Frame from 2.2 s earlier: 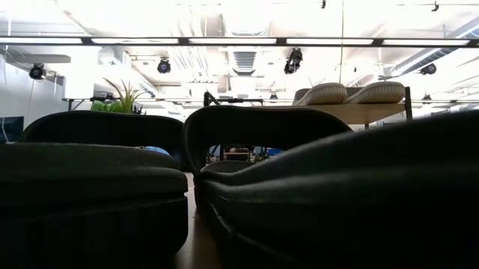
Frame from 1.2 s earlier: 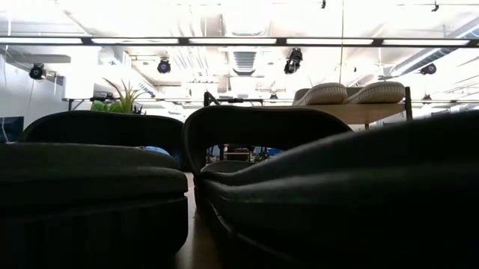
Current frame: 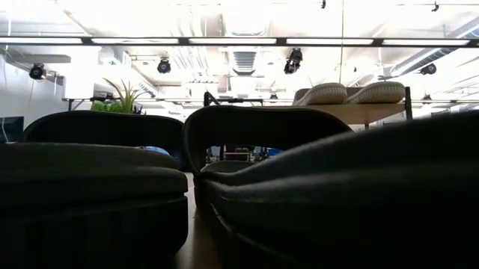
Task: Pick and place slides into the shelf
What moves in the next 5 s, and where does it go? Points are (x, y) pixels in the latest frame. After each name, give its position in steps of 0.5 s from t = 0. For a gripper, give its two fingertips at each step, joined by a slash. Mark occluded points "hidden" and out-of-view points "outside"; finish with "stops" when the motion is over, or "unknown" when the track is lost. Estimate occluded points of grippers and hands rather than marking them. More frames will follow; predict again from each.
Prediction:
black slide sandal: hidden hidden hidden (7, 90) (97, 52) (202, 49) (233, 97) (234, 152) (234, 155) (236, 161) (236, 161)
robot's left gripper: outside outside outside outside outside (232, 64)/(232, 64) (239, 118)/(239, 118) (234, 140)/(234, 140) (237, 148)/(237, 151) (239, 134)/(242, 145) (240, 121)/(236, 122)

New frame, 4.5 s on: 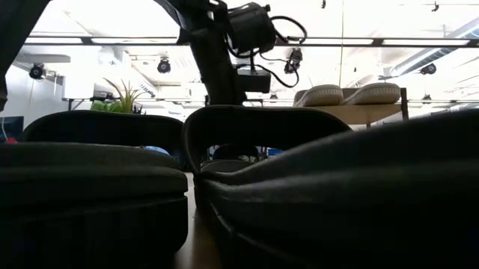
black slide sandal: hidden hidden hidden hidden hidden hidden hidden hidden (292, 164) (282, 164) (282, 164)
robot's left gripper: (239, 134)/(242, 145) (240, 121)/(236, 122) (233, 136)/(233, 136) (222, 175)/(222, 175) (235, 170)/(235, 170) (283, 104)/(283, 104) (340, 119)/(340, 119) (356, 164)/(356, 164) (325, 176)/(325, 176) (297, 160)/(297, 160) (298, 82)/(298, 82)

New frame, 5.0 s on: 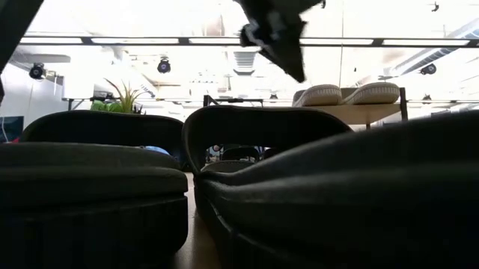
robot's left gripper: (298, 82)/(298, 82) (256, 21)/(256, 21) (158, 7)/(158, 7) outside outside (211, 22)/(211, 22) (190, 67)/(190, 67) (189, 94)/(189, 94) (202, 103)/(202, 103) (206, 100)/(206, 100) (207, 99)/(207, 99)
robot's right gripper: outside outside outside outside outside (383, 37)/(398, 39) (379, 81)/(382, 81) (396, 90)/(396, 90) (398, 98)/(398, 97) (390, 101)/(390, 101) (381, 106)/(381, 106)

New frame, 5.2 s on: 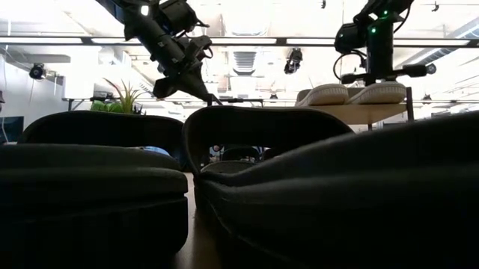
robot's left gripper: (208, 98)/(208, 98) (210, 96)/(210, 96) (212, 94)/(212, 94) (195, 90)/(195, 90) (190, 62)/(190, 62) (184, 66)/(184, 66) (159, 64)/(159, 64) (124, 44)/(124, 44) (79, 30)/(79, 30) (79, 14)/(79, 14) (76, 4)/(76, 4)
robot's right gripper: (379, 108)/(379, 108) (379, 109)/(379, 109) (376, 109)/(376, 109) (370, 100)/(370, 100) (336, 58)/(336, 58) (376, 44)/(376, 44) outside outside outside outside outside

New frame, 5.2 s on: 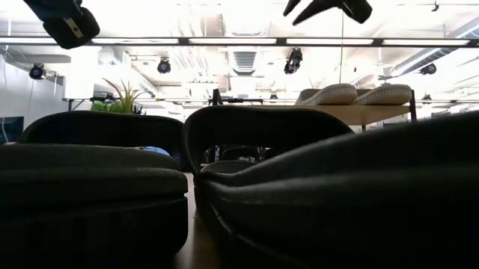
black slide sandal: (333, 188) (333, 188) (333, 188) (333, 188) (333, 188) (333, 188) (333, 188) (333, 188) (334, 187) (331, 168) (297, 103)
robot's left gripper: (78, 14)/(78, 14) (108, 40)/(108, 40) (135, 75)/(135, 75) (155, 88)/(155, 88) (161, 93)/(161, 93) (159, 94)/(159, 94) (155, 90)/(155, 90) (127, 80)/(127, 80) (121, 87)/(121, 87) (120, 95)/(120, 95) (119, 95)/(119, 95)
robot's right gripper: (286, 17)/(293, 24) (316, 27)/(322, 22) (329, 66)/(333, 55) (316, 92)/(318, 83) (313, 82)/(316, 74) (313, 45)/(326, 57) (345, 11)/(355, 42) (299, 90)/(314, 90) (288, 129)/(304, 114) (260, 157)/(273, 139) (302, 146)/(303, 146)

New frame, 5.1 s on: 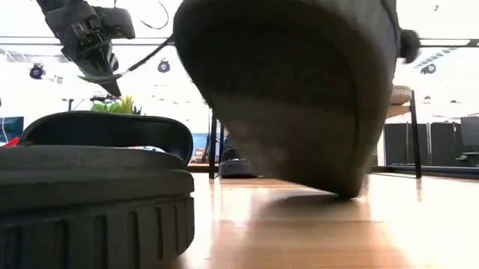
black slide sandal: (290, 90) (402, 105) (453, 155) (398, 154) (374, 156) (379, 165) (378, 167) (378, 167) (388, 167) stops
robot's left gripper: (119, 95)/(119, 95) (128, 90)/(128, 90) (127, 93)/(127, 93) (127, 102)/(127, 102) (127, 102)/(127, 102) (129, 100)/(129, 100) (193, 104)/(193, 104) (290, 143)/(290, 143) (361, 179)/(361, 179) (332, 147)/(332, 147) (325, 165)/(325, 165)
robot's right gripper: (323, 145)/(324, 144) outside (451, 153)/(450, 152) (357, 126)/(357, 125) (351, 161)/(351, 157) (366, 144)/(373, 129) (372, 37)/(401, 46) outside outside outside outside

